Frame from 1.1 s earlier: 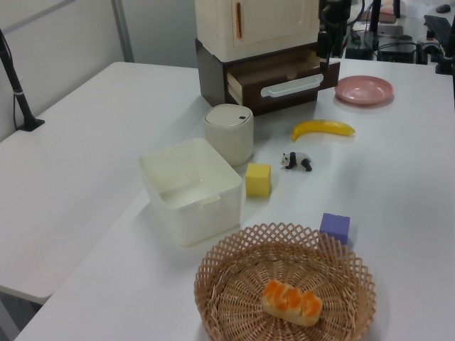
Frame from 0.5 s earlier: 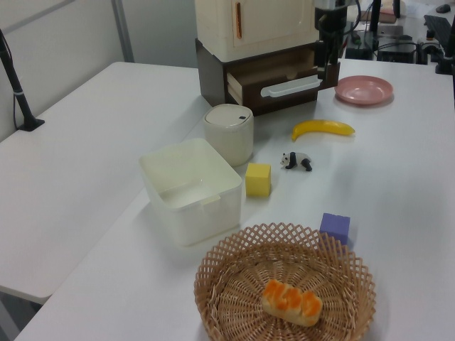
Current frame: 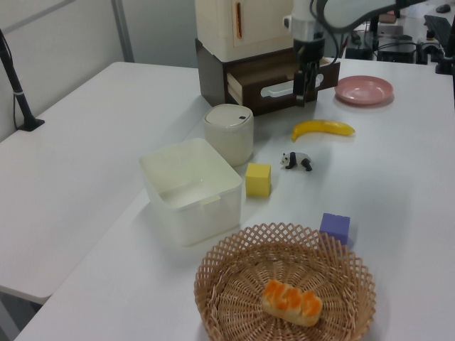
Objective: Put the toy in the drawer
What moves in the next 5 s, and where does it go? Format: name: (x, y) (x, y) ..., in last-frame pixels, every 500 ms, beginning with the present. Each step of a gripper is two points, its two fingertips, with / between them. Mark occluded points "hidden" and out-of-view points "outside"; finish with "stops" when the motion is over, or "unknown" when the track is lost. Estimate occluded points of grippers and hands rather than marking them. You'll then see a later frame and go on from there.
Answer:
black and white toy panda: (296, 161) (296, 161) (296, 161) (293, 148) (284, 92) (280, 45) (279, 65) (282, 77) stops
gripper: (311, 89)/(302, 104) (310, 130)/(303, 147) (295, 153)/(289, 170) (291, 160)/(288, 168) (279, 85)/(275, 92) (275, 34)/(268, 39) (278, 69)/(271, 74) (283, 76)/(273, 85) (282, 46)/(267, 57) (283, 38)/(268, 48) (301, 74)/(290, 87)

